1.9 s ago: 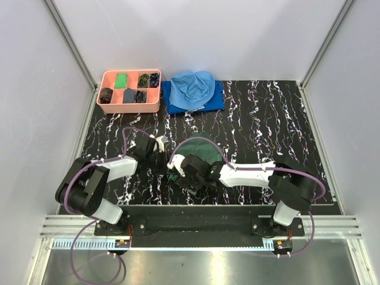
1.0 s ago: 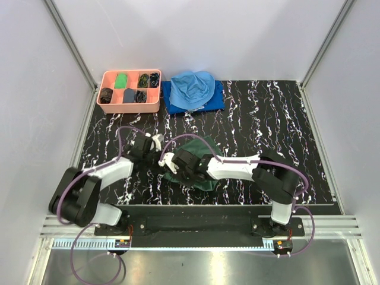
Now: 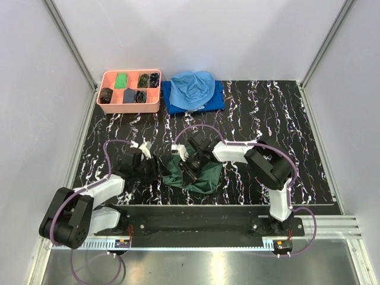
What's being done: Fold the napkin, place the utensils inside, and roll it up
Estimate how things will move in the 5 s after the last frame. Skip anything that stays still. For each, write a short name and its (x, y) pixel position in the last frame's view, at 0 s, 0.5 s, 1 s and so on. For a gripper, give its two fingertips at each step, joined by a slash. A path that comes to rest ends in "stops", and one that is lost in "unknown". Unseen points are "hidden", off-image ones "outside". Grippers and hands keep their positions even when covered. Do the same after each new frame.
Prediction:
robot's left gripper: (164, 175)/(171, 173) (169, 175)/(169, 175) (169, 176)/(169, 176) (168, 176)/(170, 175) (156, 170)/(166, 167) (158, 172)/(169, 170) (166, 166)/(175, 164) (175, 169)/(175, 169) (172, 170)/(172, 170) (171, 172)/(171, 172) (170, 173)/(170, 173)
robot's right gripper: (184, 186)/(184, 185) (183, 186)/(187, 182) (182, 191)/(188, 179) (185, 185)/(186, 183) (185, 184)/(186, 183) (188, 182)/(188, 182) (189, 182)/(189, 182) (189, 182)/(191, 182) (196, 175)/(205, 166) (198, 193)/(208, 183) (199, 197)/(205, 193)

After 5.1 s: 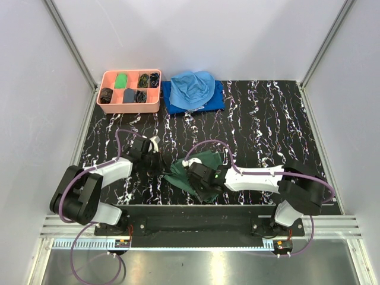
dark green napkin: (197, 174) (196, 174) (196, 173) (196, 173) (195, 176) (191, 180) (194, 182) (199, 181) stops
robot's left gripper: (170, 172)/(170, 172) (169, 173)/(169, 173) (169, 174)/(169, 174) (169, 174)/(169, 174) (168, 173)/(169, 173) (156, 167)/(166, 164) (156, 170)/(166, 167) (165, 172)/(173, 170) (173, 173)/(173, 173) stops
robot's right gripper: (199, 197)/(203, 194) (188, 192)/(200, 181) (180, 195)/(187, 183) (179, 190)/(185, 180) (180, 187)/(182, 183) (174, 188)/(176, 186) (181, 189)/(181, 188) (186, 187)/(187, 187) (187, 186)/(187, 186) (189, 177)/(196, 173) (187, 193)/(196, 179)

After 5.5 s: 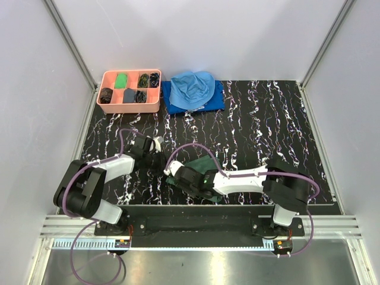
robot's left gripper: (172, 174)/(174, 174) (161, 167)/(172, 164) (163, 166)/(173, 165) (170, 168)/(176, 167) (177, 167)/(177, 167) (179, 167)/(179, 167) (179, 167)/(179, 167) (168, 166)/(179, 164) (163, 169)/(173, 167) (169, 167)/(177, 167) (176, 168)/(176, 168)
robot's right gripper: (190, 188)/(192, 184) (190, 186)/(192, 184) (190, 185)/(191, 184) (190, 184)/(191, 184) (189, 181)/(193, 180) (187, 175)/(195, 165) (191, 185)/(199, 172) (191, 182)/(194, 178) (191, 181)/(194, 179) (192, 179)/(194, 178) (190, 177)/(194, 177)

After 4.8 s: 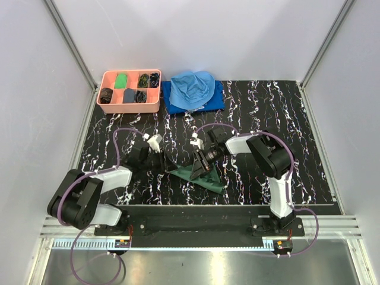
robot's left gripper: (173, 168)/(177, 167) (177, 168)/(177, 168) (177, 168)/(177, 168) (176, 170)/(178, 169) (164, 168)/(176, 165) (165, 169)/(176, 167) (170, 167)/(179, 167) (175, 168)/(176, 168) stops
robot's right gripper: (191, 178)/(193, 178) (193, 168)/(200, 164) (192, 183)/(200, 170) (194, 184)/(198, 177) (192, 181)/(195, 178) (192, 179)/(194, 178) (193, 178)/(194, 178) (193, 178)/(195, 178) (195, 164)/(203, 160) (189, 182)/(196, 170) (193, 181)/(198, 172)

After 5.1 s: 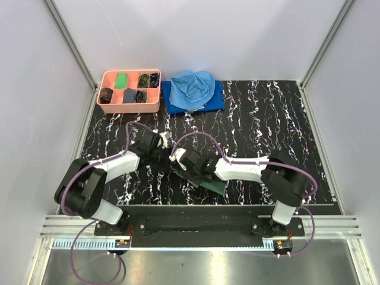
dark green napkin: (199, 180) (195, 181) (195, 180) (195, 179) (195, 178) (195, 178) (193, 179) (191, 177) (190, 175) (192, 172) (194, 169)
robot's left gripper: (174, 169)/(180, 169) (164, 162)/(176, 161) (164, 169)/(174, 167) (170, 167)/(172, 166) (171, 166)/(172, 166) (171, 167)/(173, 166) (166, 167)/(176, 165) (161, 162)/(174, 159) (163, 167)/(174, 163) (173, 158)/(181, 155) (163, 154)/(176, 148)
robot's right gripper: (193, 181)/(198, 174) (189, 183)/(191, 180) (187, 180)/(188, 179) (185, 179)/(188, 178) (187, 165)/(197, 156) (189, 184)/(199, 171) (192, 184)/(195, 179) (190, 181)/(192, 179) (188, 178)/(191, 177) (184, 176)/(194, 171) (189, 175)/(203, 167)

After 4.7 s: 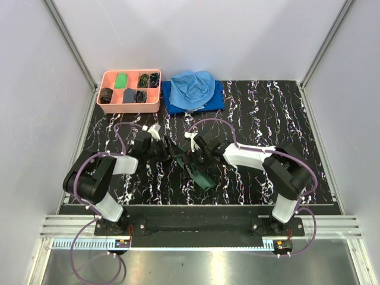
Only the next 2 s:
dark green napkin: (194, 170) (194, 169) (190, 162) (183, 151) (182, 150)
robot's left gripper: (173, 155)/(183, 151) (154, 151)/(168, 144) (139, 141)/(154, 133) (134, 144)/(149, 136) (126, 140)/(144, 137)
robot's right gripper: (185, 176)/(198, 169) (187, 176)/(200, 167) (183, 164)/(192, 158) (172, 152)/(186, 146) (199, 120)/(216, 117)

